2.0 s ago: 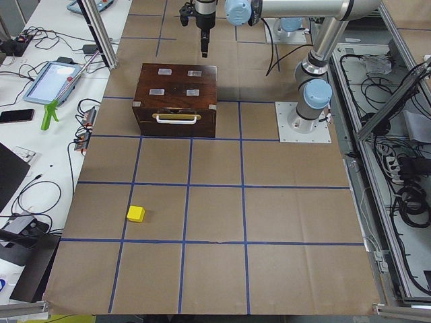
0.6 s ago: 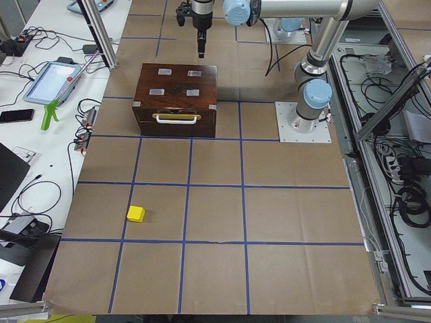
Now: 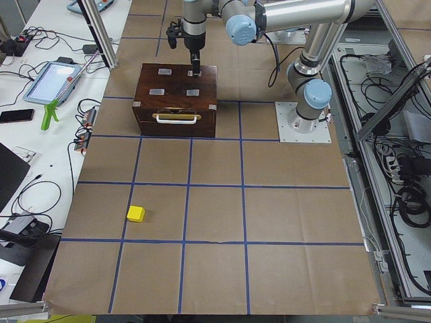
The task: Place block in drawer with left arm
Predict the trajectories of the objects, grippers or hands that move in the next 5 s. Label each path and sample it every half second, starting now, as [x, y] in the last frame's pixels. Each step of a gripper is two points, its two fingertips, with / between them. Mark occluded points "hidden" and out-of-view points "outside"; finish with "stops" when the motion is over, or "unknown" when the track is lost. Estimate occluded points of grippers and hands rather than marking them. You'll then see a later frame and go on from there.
wooden drawer with white handle: [176, 106] [176, 106] [176, 106] [176, 106] [176, 106] [176, 106] [176, 106] [176, 107] [176, 109] [175, 116] [174, 123]
robot's left gripper: [196, 77]/[194, 62] [186, 97]/[186, 80] [179, 118]/[180, 98] [181, 125]/[182, 104] [180, 129]/[181, 109] [177, 135]/[178, 115] [174, 138]/[176, 119] [173, 141]/[175, 121] [172, 144]/[173, 124] [173, 152]/[174, 132] [173, 163]/[173, 143]

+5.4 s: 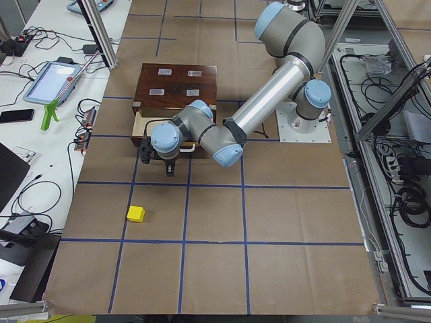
yellow block: [136, 214] [136, 214] [136, 214] [136, 214] [136, 214] [136, 214] [136, 214] [137, 210] [137, 206] [145, 189] [158, 163]
robot's left gripper: [172, 169]/[172, 148] [171, 172]/[171, 150] [167, 175]/[167, 153] [149, 191]/[151, 168] [133, 210]/[136, 187] [128, 221]/[133, 198] [134, 223]/[138, 202] [136, 223]/[139, 204] [137, 217]/[139, 204] [147, 198]/[149, 185] [164, 172]/[165, 159]

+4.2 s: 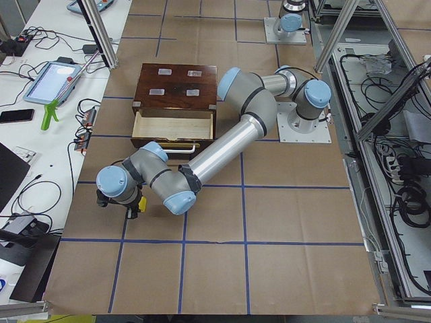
yellow block: [137, 204] [151, 178] [164, 152] [174, 125] [179, 119] [180, 122] [181, 126] [182, 130] stops
robot's left gripper: [139, 210]/[141, 198] [155, 187]/[156, 174] [172, 161]/[172, 148] [176, 131]/[176, 120] [182, 121]/[182, 110] [182, 128]/[182, 118] [183, 132]/[183, 122] [182, 132]/[182, 116] [186, 120]/[185, 103] [196, 90]/[192, 74] [201, 68]/[197, 54]

